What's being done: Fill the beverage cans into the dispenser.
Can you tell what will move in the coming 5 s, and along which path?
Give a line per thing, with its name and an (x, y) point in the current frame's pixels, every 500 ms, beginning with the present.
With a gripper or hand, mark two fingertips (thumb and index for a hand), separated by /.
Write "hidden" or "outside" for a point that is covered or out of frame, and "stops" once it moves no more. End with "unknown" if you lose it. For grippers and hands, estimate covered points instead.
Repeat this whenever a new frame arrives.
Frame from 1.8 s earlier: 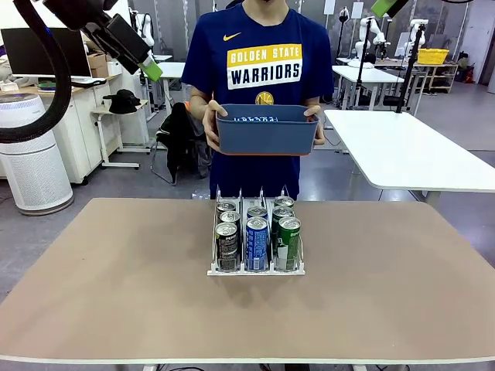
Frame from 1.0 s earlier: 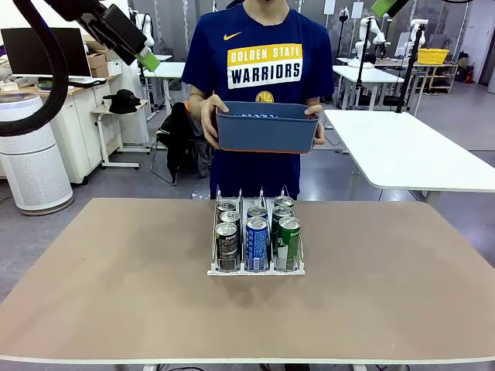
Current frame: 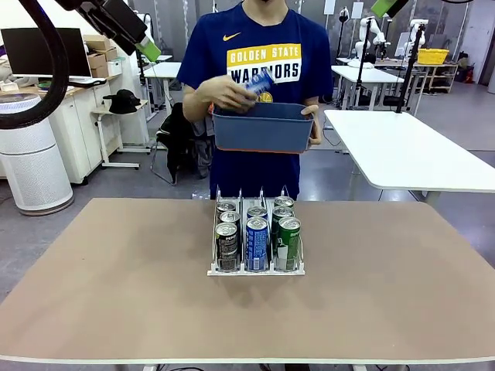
blue beverage can: (253, 87) (172, 80) (158, 100) (167, 105) (176, 109) (178, 111) (176, 112) (172, 113) stops
blue-grey plastic bin: (262, 128) (258, 124) (238, 122) (248, 126) (257, 131) stops
hand on the left: (246, 87)/(257, 97) (189, 78)/(158, 88) (166, 93)/(143, 109) (179, 99)/(153, 113) (193, 105)/(162, 116) (197, 108)/(164, 118) (195, 108)/(162, 119) (191, 108)/(157, 118) stops
hand on the right: (302, 112)/(311, 140) (298, 111)/(305, 139) (278, 111)/(285, 140) (287, 114)/(294, 142) (296, 117)/(304, 145) stops
robot's left gripper: (155, 57)/(134, 50) (155, 57)/(134, 50) (155, 57)/(134, 50) (155, 57)/(134, 50) (155, 57)/(134, 50) (151, 72)/(131, 60) (159, 90)/(140, 78) (169, 100)/(150, 88) (168, 99)/(149, 87) (170, 103)/(152, 90) (172, 110)/(154, 96)

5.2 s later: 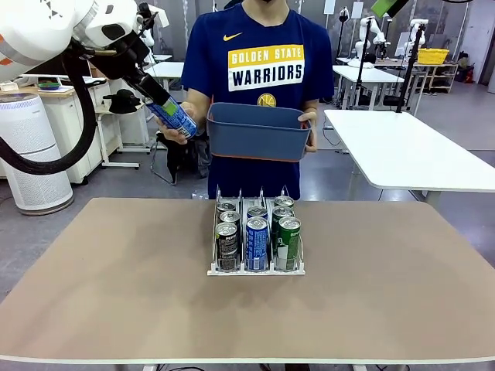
blue-grey plastic bin: (258, 131) (259, 131) (260, 131) (260, 131) (259, 131) (258, 131) (258, 131) (257, 131) (248, 130) (235, 129) (241, 128)
hand on the left: (190, 108)/(156, 119) (189, 109)/(155, 120) (188, 109)/(154, 121) (186, 110)/(152, 122) (184, 112)/(150, 123) (183, 112)/(150, 124) (183, 112)/(150, 124) (183, 112)/(150, 124) (176, 110)/(143, 130) (172, 105)/(138, 133) (183, 106)/(161, 136)
hand on the right: (299, 118)/(307, 148) (300, 119)/(308, 148) (300, 119)/(308, 148) (300, 119)/(308, 148) (299, 119)/(307, 148) (299, 118)/(306, 147) (298, 118)/(306, 147) (297, 117)/(306, 147) (289, 116)/(296, 146) (275, 117)/(282, 147) (281, 115)/(287, 145)
robot's left gripper: (173, 111)/(154, 98) (172, 112)/(162, 105) (173, 112)/(161, 104) (172, 113)/(160, 105) stops

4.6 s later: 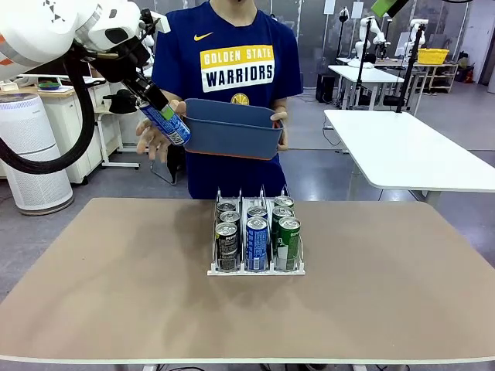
blue beverage can: (166, 120) (166, 120) (166, 120) (172, 122) (187, 129) (210, 151) (234, 172) (250, 201) (258, 222) (255, 232) (258, 242)
blue-grey plastic bin: (232, 129) (243, 128) (253, 127) (260, 127) stops
hand on the left: (172, 104)/(138, 134) (186, 106)/(167, 136) (201, 108)/(195, 138) (211, 110)/(213, 140) (212, 111)/(215, 141) (211, 111)/(213, 141) (209, 111)/(211, 141) outside outside outside outside
hand on the right: (271, 117)/(278, 147) (283, 115)/(290, 144) (295, 112)/(301, 142) (302, 111)/(309, 140) stops
robot's left gripper: (170, 116)/(159, 108) (170, 116)/(159, 108) (170, 116)/(159, 108) (174, 119)/(161, 111) (199, 126)/(184, 116) (239, 165)/(231, 150) (239, 173)/(233, 157) (263, 205)/(262, 187) (265, 224)/(260, 205) (262, 230)/(254, 212) (267, 243)/(257, 230)

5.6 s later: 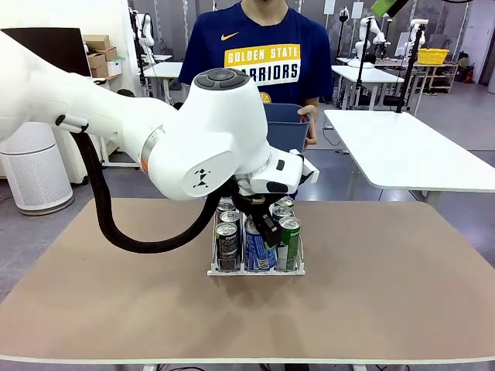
blue beverage can: (257, 244) (257, 243) (257, 242) (257, 238) (258, 233) hidden hidden (259, 230) stops
robot's left gripper: (272, 246)/(260, 229) (267, 251)/(255, 233) (262, 245)/(251, 228) (263, 237)/(252, 222) (264, 241)/(253, 226) (267, 245)/(256, 231) (270, 247)/(253, 225) (270, 236)/(251, 213) (269, 224)/(249, 201) (270, 226)/(250, 203) (240, 183)/(223, 164)

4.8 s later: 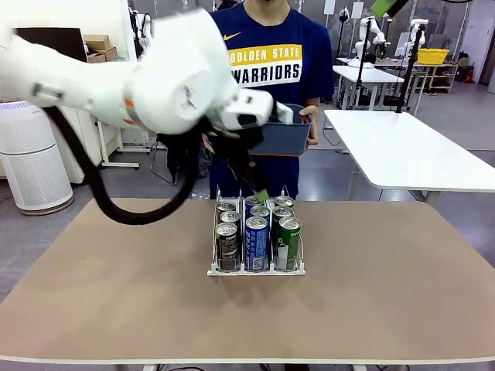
robot's left gripper: (265, 202)/(246, 182) (189, 150)/(177, 133) (156, 78)/(143, 62) (144, 44)/(128, 24) (146, 47)/(130, 28) (163, 46)/(145, 32) stops

